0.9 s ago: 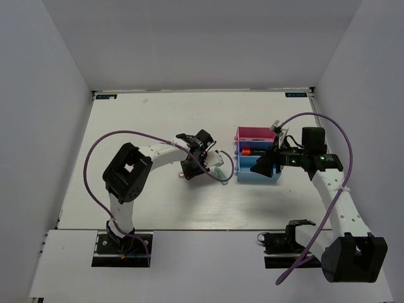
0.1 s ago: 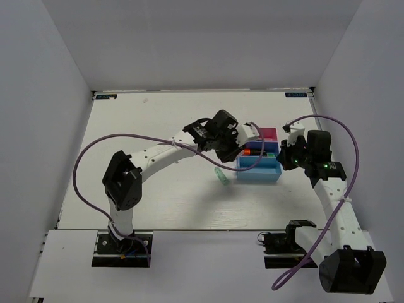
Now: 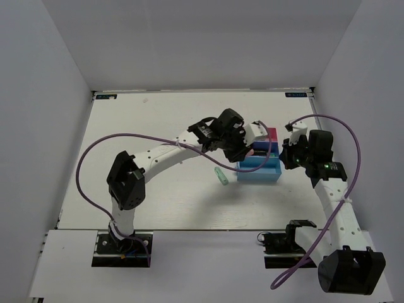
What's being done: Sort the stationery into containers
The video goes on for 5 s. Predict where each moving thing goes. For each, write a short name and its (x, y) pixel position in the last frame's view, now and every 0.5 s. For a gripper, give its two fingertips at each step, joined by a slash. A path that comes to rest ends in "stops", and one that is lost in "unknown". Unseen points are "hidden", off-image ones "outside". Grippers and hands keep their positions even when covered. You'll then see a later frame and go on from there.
pink translucent stationery piece: (246, 155) (252, 163) (258, 169) stops
green translucent stationery piece: (221, 175) (221, 175) (221, 175) (221, 175) (221, 175) (219, 177) (217, 180) (225, 175) (230, 173) hidden (263, 167)
robot's left gripper: (241, 154)/(243, 159) (256, 156)/(260, 162) (251, 154)/(251, 154) (211, 152)/(221, 150) (214, 170)/(224, 166) (215, 176)/(224, 172) (209, 182)/(215, 181) (207, 182)/(213, 182) (246, 158)/(250, 163) (260, 161)/(263, 167) (259, 153)/(259, 153)
robot's right gripper: (280, 156)/(280, 156) (285, 155)/(285, 155) (283, 157)/(291, 155) (281, 158)/(294, 156) (283, 157)/(296, 156) (285, 157)/(297, 156) (286, 156)/(298, 155) (283, 156)/(299, 154) (282, 157)/(289, 155) (279, 159)/(294, 155) (279, 158)/(294, 155)

